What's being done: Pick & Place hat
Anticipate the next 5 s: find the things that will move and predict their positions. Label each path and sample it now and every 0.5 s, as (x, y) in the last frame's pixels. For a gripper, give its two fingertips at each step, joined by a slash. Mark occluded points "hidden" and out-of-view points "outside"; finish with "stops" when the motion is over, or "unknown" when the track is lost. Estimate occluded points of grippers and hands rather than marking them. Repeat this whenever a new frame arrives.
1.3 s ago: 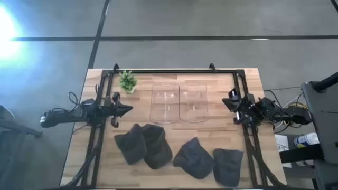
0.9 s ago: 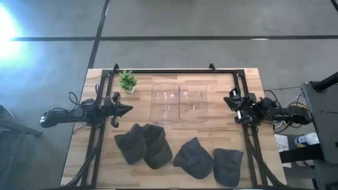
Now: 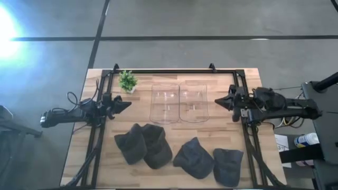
navy baseball cap: (228, 166) (228, 166) (228, 166) (228, 166) (228, 166) (228, 166) (228, 167) (228, 167) (230, 155) (229, 141) (211, 119)
robot's right gripper: (214, 102)/(214, 102) (217, 118)/(217, 118) (224, 130)/(224, 130) (226, 155)/(226, 155) (231, 168)/(231, 167) (232, 171)/(232, 165) (230, 173)/(230, 166) (231, 169)/(231, 168) (230, 164)/(230, 164) (233, 144)/(233, 144) (217, 122)/(217, 122)

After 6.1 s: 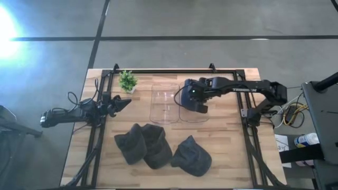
robot's right gripper: (197, 98)/(197, 98) (195, 97)/(195, 96) (196, 102)/(197, 96) (198, 116)/(197, 110) (205, 139)/(202, 133) (190, 147)/(187, 142) (185, 145)/(183, 140) (188, 146)/(185, 142) (195, 155)/(192, 150) (196, 164)/(193, 159) (194, 161)/(191, 156)

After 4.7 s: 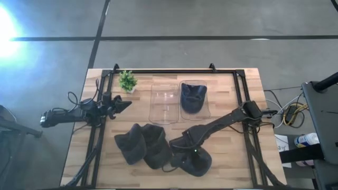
navy baseball cap: (192, 157) (192, 157) (192, 157) (200, 163) (198, 160) (195, 146) (195, 129) (193, 106) (193, 97) (193, 98) (194, 100)
robot's right gripper: (195, 167)/(192, 162) (196, 160)/(192, 154) (194, 162)/(190, 157) (200, 165)/(197, 161) (197, 161)/(197, 161) (195, 149)/(195, 149) (197, 133)/(197, 133) (192, 108)/(192, 108) (191, 95)/(191, 95) (191, 99)/(191, 99) (192, 103)/(192, 103)

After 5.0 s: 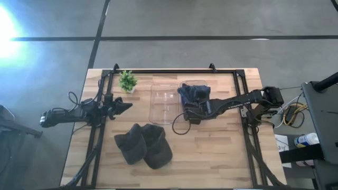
robot's left gripper: (132, 105)/(132, 105) (132, 105)/(132, 105) (132, 106)/(132, 106) (127, 104)/(127, 104) (121, 106)/(121, 106) (138, 127)/(138, 127) (133, 134)/(133, 134) (126, 134)/(126, 134) (127, 145)/(127, 145) (128, 146)/(128, 146) (126, 142)/(128, 146)
robot's right gripper: (192, 103)/(192, 103) (188, 100)/(189, 97) (188, 98)/(189, 92) (196, 114)/(196, 111) (209, 142)/(209, 142) (213, 142)/(213, 142) (215, 140)/(215, 140) stops

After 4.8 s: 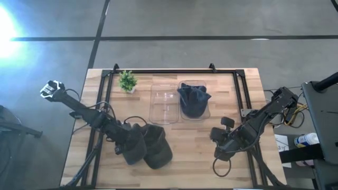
black baseball cap: (132, 144) (132, 144) (133, 144) (134, 144) (136, 138) (137, 128) (139, 117) (145, 107) (154, 98) (160, 97) (163, 98)
robot's left gripper: (127, 144)/(128, 146) (127, 142)/(128, 147) (131, 144)/(132, 149) (134, 146)/(134, 147) (133, 147)/(133, 147) (127, 140)/(127, 140) (129, 125)/(129, 125) (141, 109)/(141, 109) (150, 99)/(150, 99) (158, 98)/(158, 98) (162, 102)/(162, 102)

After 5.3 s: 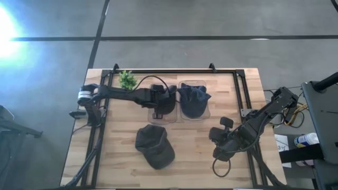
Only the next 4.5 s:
robot's left gripper: (164, 101)/(164, 101) (166, 101)/(166, 101) (166, 97)/(167, 102) (164, 85)/(165, 92) (157, 112)/(156, 118) (156, 130)/(156, 137) (154, 133)/(156, 138) (155, 136)/(156, 142) (158, 150)/(158, 155) (156, 147)/(156, 153)

